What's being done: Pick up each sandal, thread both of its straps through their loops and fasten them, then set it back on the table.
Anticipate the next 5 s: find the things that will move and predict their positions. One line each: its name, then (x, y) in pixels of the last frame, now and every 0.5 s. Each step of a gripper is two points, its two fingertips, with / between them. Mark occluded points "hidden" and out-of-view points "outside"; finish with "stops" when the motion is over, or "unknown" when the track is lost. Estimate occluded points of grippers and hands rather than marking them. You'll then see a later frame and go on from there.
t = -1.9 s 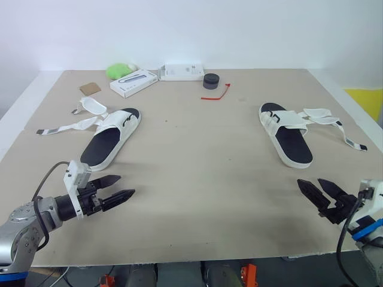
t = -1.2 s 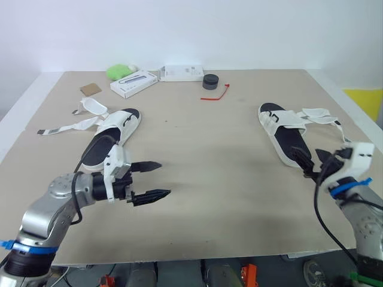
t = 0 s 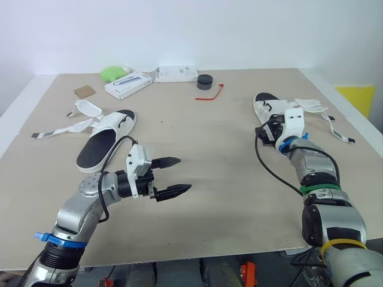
white sandal with black insole: (280, 121) (281, 124) (285, 126) (284, 124) (283, 124) (283, 124) (281, 123) (281, 123) (281, 123) (275, 123) (226, 149)
left gripper: (181, 160)/(191, 186) (183, 160)/(193, 186) (181, 161)/(192, 186) (179, 160)/(192, 183) (176, 160)/(189, 182) (174, 162)/(187, 182) (174, 160)/(187, 180) (170, 148)/(185, 167) (175, 139)/(190, 160) (168, 139)/(185, 158) (150, 141)/(162, 163)
right gripper: (262, 125)/(276, 118) (271, 139)/(285, 132) (272, 156)/(287, 147) (256, 139)/(274, 131) (248, 125)/(268, 119) (254, 123)/(274, 119) (256, 126)/(274, 120) (255, 125)/(272, 120) (260, 120)/(271, 118) (261, 122)/(267, 120) (224, 160)/(227, 157)

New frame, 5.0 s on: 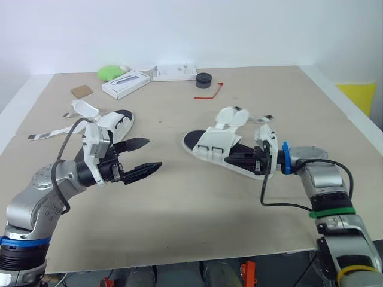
white sandal with black insole: (226, 149) (225, 162) (224, 176) (219, 170) (214, 164) (219, 164) (221, 164) stops
left gripper: (150, 141)/(162, 163) (152, 149)/(162, 173) (154, 158)/(161, 184) (160, 157)/(167, 181) (165, 156)/(173, 179) (174, 155)/(181, 173) (181, 158)/(185, 165) (189, 163)/(189, 166) (194, 166)/(193, 169) stops
right gripper: (224, 160)/(227, 157) (229, 176)/(231, 172) (233, 191)/(235, 188) (226, 184)/(228, 181) (218, 176)/(221, 173) (223, 176)/(225, 173) (226, 176)/(228, 173) (226, 176)/(228, 173) (226, 176)/(228, 173) (235, 174)/(235, 162) (224, 153)/(226, 145)

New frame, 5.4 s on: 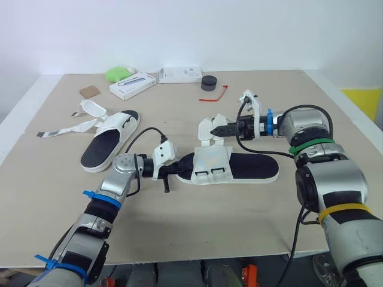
white sandal with black insole: (224, 165) (224, 165) (225, 165) (225, 166) (228, 167) (232, 172) (233, 175) (233, 175) (233, 175) (233, 176) (235, 186)
left gripper: (194, 167)/(193, 170) (194, 167)/(193, 170) (195, 167)/(194, 170) (195, 167)/(194, 170) (197, 168)/(196, 171) (199, 169)/(198, 172) stops
right gripper: (211, 132)/(215, 131) (201, 118)/(204, 120) (201, 121)/(204, 120) (201, 123)/(203, 121) (206, 153)/(211, 147) (222, 170)/(220, 149) (217, 152)/(216, 135) (202, 154)/(204, 146) (194, 168)/(194, 165) (196, 166)/(196, 163) (205, 170)/(205, 167)

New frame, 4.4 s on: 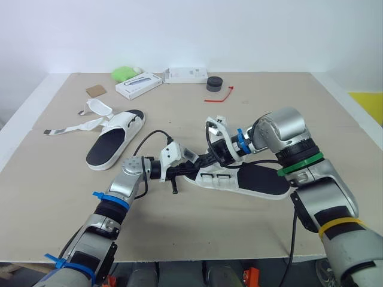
white sandal with black insole: (233, 175) (235, 184) (236, 194) (238, 195) (239, 196) (237, 196) (237, 196) (237, 197) (238, 171) stops
left gripper: (200, 169)/(199, 172) (202, 169)/(201, 173) (204, 169)/(203, 173) (205, 170)/(204, 173) (207, 170)/(205, 173) (207, 169)/(206, 173) (208, 170)/(207, 173) (209, 171)/(208, 175) (206, 178)/(205, 182) stops
right gripper: (194, 166)/(194, 163) (203, 170)/(203, 167) (213, 173)/(212, 170) (222, 178)/(221, 175) (236, 174)/(235, 162) (251, 205)/(246, 186) (250, 237)/(246, 217) (242, 252)/(241, 232) (248, 200)/(249, 183) (235, 206)/(238, 194) (222, 212)/(227, 206)

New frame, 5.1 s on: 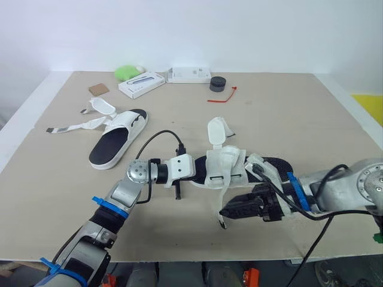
right gripper: (219, 213)/(224, 208) (212, 209)/(218, 204) (215, 207)/(217, 205) (221, 175)/(223, 173) (226, 150)/(228, 148) (229, 130)/(231, 128) (226, 118)/(228, 116) (224, 151)/(225, 149) (226, 155)/(228, 153) (229, 163)/(231, 161) (231, 171)/(233, 168)

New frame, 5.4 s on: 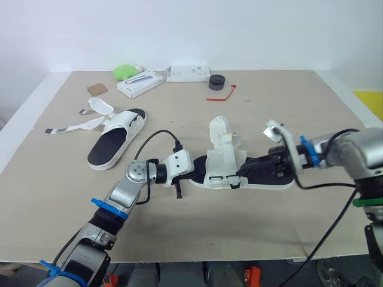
white sandal with black insole: (238, 169) (238, 169) (238, 168) (237, 168) (238, 172) (247, 189) (242, 180) (238, 172) (236, 171) (237, 174) (237, 175)
right gripper: (236, 174)/(240, 167) (238, 206)/(241, 191) (236, 190)/(243, 178) (230, 188)/(235, 181) (225, 192)/(227, 189) (225, 209)/(226, 206) (231, 201)/(233, 198) (236, 201)/(237, 199) (234, 201)/(236, 199) (230, 180)/(232, 178) (228, 157)/(229, 155)

